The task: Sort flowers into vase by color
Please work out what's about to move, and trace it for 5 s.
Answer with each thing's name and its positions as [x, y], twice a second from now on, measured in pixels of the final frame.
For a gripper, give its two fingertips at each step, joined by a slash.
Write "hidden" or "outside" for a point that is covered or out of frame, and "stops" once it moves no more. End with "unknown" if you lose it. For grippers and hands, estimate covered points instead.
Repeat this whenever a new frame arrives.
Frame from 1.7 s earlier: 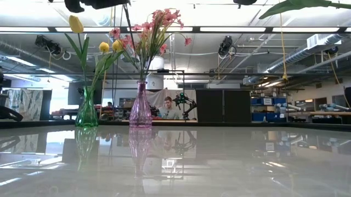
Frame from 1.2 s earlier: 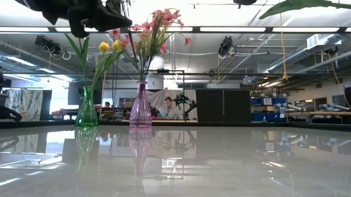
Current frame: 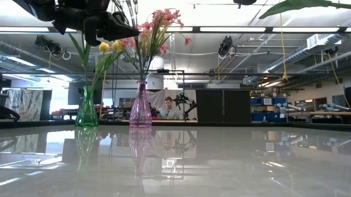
pink flower bunch: [132, 21] [132, 23] [132, 25] [132, 26] [135, 28] [136, 30] [136, 33] [136, 34] stops
robot's left gripper: [138, 32]/[138, 32] [137, 38]/[137, 38] [138, 38]/[138, 39] [137, 40]/[137, 40] [142, 42]/[142, 42] [142, 44]/[142, 44] [141, 48]/[141, 48] stops

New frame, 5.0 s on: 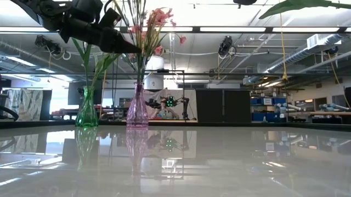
pink flower bunch: [135, 36] [134, 37] [133, 39] [132, 39] [132, 40] [132, 42] [131, 44] stops
pink flower bunch: [146, 48] [146, 48] [146, 47] [146, 47] [146, 47] [143, 47] [140, 49] stops
pink glass vase: [138, 108] [138, 108] [138, 108] [138, 108] [138, 108] [136, 108] [132, 108] [130, 108] stops
robot's left gripper: [142, 50]/[142, 50] [141, 52]/[141, 52] [139, 57]/[140, 56] [138, 58]/[139, 58] [139, 58]/[139, 58] [137, 61]/[137, 61] [135, 66]/[135, 66] [133, 69]/[133, 69] [132, 70]/[133, 70] [131, 67]/[133, 67] [129, 64]/[131, 63]

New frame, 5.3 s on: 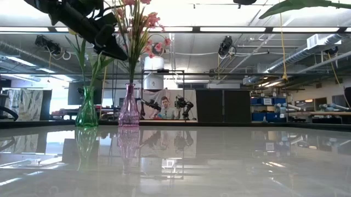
robot's left gripper: [126, 59]/[128, 58] [119, 54]/[121, 53] [112, 47]/[114, 46] [106, 41]/[108, 39] [98, 33]/[101, 30] [91, 15]/[90, 8] outside outside outside [93, 32]/[86, 21] [95, 58]/[88, 49]

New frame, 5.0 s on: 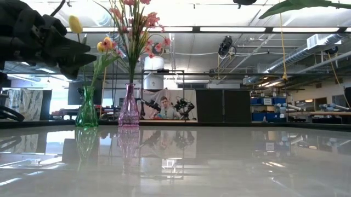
robot's right gripper: outside outside outside outside outside outside outside outside outside/[284, 0] [297, 13]/[283, 24] [295, 34]/[283, 44]

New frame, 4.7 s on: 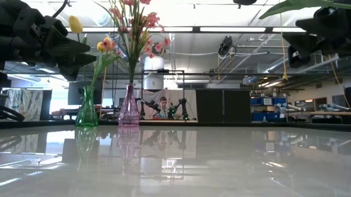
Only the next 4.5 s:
robot's right gripper: [296, 22]/[283, 33] [293, 36]/[281, 45] stops

